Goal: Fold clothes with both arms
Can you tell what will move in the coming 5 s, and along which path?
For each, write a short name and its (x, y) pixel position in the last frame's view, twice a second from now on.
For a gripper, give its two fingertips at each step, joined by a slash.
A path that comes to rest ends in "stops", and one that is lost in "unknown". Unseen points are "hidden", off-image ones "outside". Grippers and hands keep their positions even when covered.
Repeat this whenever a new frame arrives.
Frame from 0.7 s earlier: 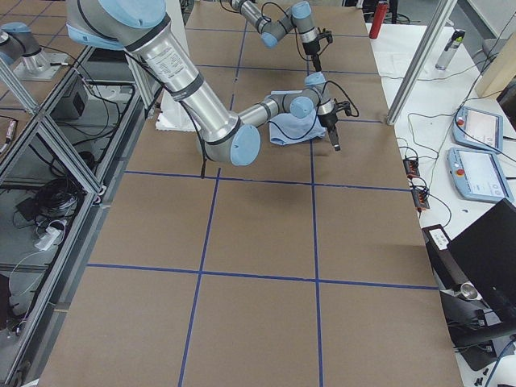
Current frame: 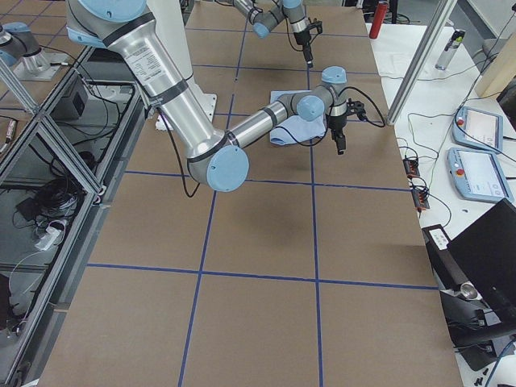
robot's left gripper: (311, 62)/(311, 69) (302, 30)/(299, 38) (302, 2)/(296, 11) outside outside stops
robot's right gripper: (335, 140)/(340, 154) (318, 166)/(327, 183) (293, 211)/(300, 236) (256, 244)/(260, 272) (249, 249)/(251, 278) (247, 251)/(248, 280) (245, 251)/(246, 280) (246, 249)/(247, 278) stops

